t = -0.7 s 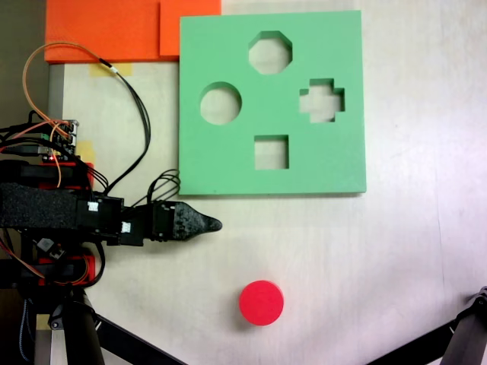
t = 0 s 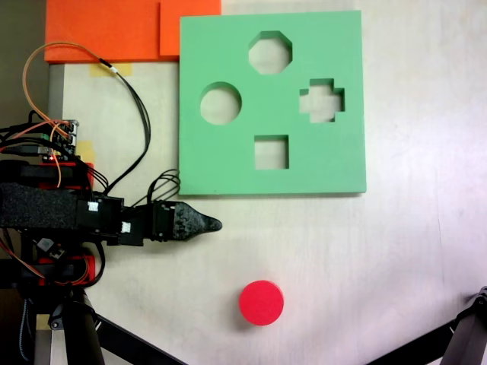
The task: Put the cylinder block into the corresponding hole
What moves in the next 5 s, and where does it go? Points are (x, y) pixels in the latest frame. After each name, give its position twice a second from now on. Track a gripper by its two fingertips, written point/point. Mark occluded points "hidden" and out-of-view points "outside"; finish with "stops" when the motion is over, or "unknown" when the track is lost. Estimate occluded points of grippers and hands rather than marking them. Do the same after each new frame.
red cylinder block: (262, 303) (262, 303) (262, 303) (262, 303) (262, 303) (263, 302) (267, 300) (270, 297) (272, 272) (258, 176) (235, 94)
gripper: (218, 227)/(188, 224) (222, 228)/(193, 223) (224, 254)/(223, 226) (212, 290)/(217, 235) (248, 314)/(252, 257) (268, 336)/(277, 277) (282, 329)/(289, 284) (288, 318)/(292, 281) (284, 311)/(290, 275) (286, 175)/(272, 148) (265, 94)/(240, 82)

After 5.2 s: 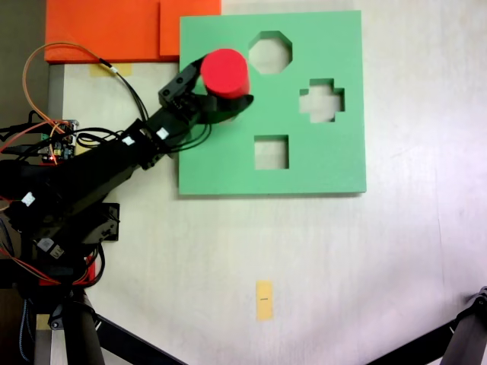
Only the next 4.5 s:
red cylinder block: (225, 75) (218, 82) (221, 86) (222, 91) (219, 100) stops
gripper: (251, 71)/(223, 67) (243, 79)/(212, 80) (246, 84)/(215, 85) (247, 85)/(216, 86) (240, 105)/(198, 105) (232, 124)/(217, 106) (258, 226)/(262, 209) (224, 219)/(199, 216) (219, 220)/(188, 218) (219, 220)/(188, 218)

